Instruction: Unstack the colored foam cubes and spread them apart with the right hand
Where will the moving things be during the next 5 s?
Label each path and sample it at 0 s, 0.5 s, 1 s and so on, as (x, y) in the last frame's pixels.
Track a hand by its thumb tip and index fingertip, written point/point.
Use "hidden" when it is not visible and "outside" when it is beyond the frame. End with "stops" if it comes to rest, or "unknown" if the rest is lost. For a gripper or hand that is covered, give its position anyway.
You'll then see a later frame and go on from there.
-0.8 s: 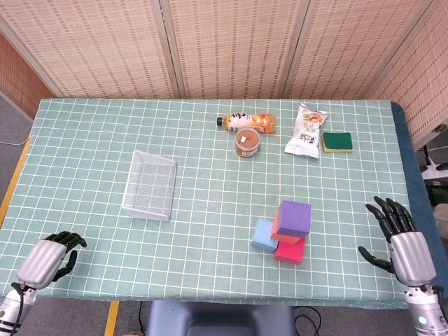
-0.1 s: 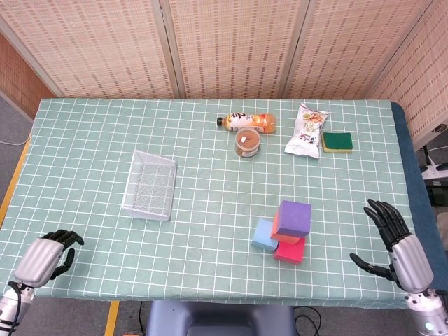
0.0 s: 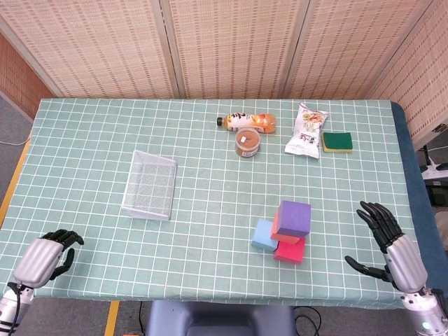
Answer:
purple foam cube: (293, 218) (293, 218) (302, 214) (336, 206) (368, 208) (368, 213) stops
orange foam cube: (288, 225) (288, 225) (288, 224) (288, 223) (288, 223) (288, 223) (288, 224) (305, 216) (329, 203) (321, 204) (334, 194)
green foam cube: hidden hidden hidden (298, 225) (298, 225) (298, 225) (298, 226) (302, 232) (305, 235) stops
right robot hand: (346, 258)/(357, 211) (312, 244)/(312, 202) (297, 231)/(294, 196) (328, 219)/(331, 193) (353, 223)/(355, 186) (323, 245)/(316, 198) (300, 249)/(289, 209) (310, 233)/(304, 202) (332, 217)/(333, 188) (337, 216)/(342, 173) (324, 239)/(317, 200)

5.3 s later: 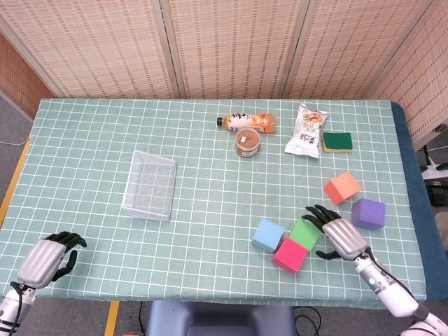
green foam cube: (305, 235) (300, 234) (305, 226) (319, 201) (318, 192) stops
red foam cube: (290, 255) (289, 255) (286, 256) (286, 256) (286, 256) (286, 256) (285, 258) (286, 262) (288, 267) (311, 246) (335, 245)
blue foam cube: (268, 235) (268, 235) (268, 235) (268, 235) (268, 235) (268, 235) (268, 235) (267, 235) (266, 234) (285, 223) (294, 217)
right robot hand: (316, 253)/(302, 217) (307, 249)/(291, 216) (311, 240)/(300, 210) (323, 216)/(318, 186) (317, 232)/(314, 190) (308, 273)/(293, 229) (299, 283)/(278, 242) (295, 284)/(275, 247) (293, 281)/(277, 253) (313, 260)/(304, 233) (335, 260)/(328, 231)

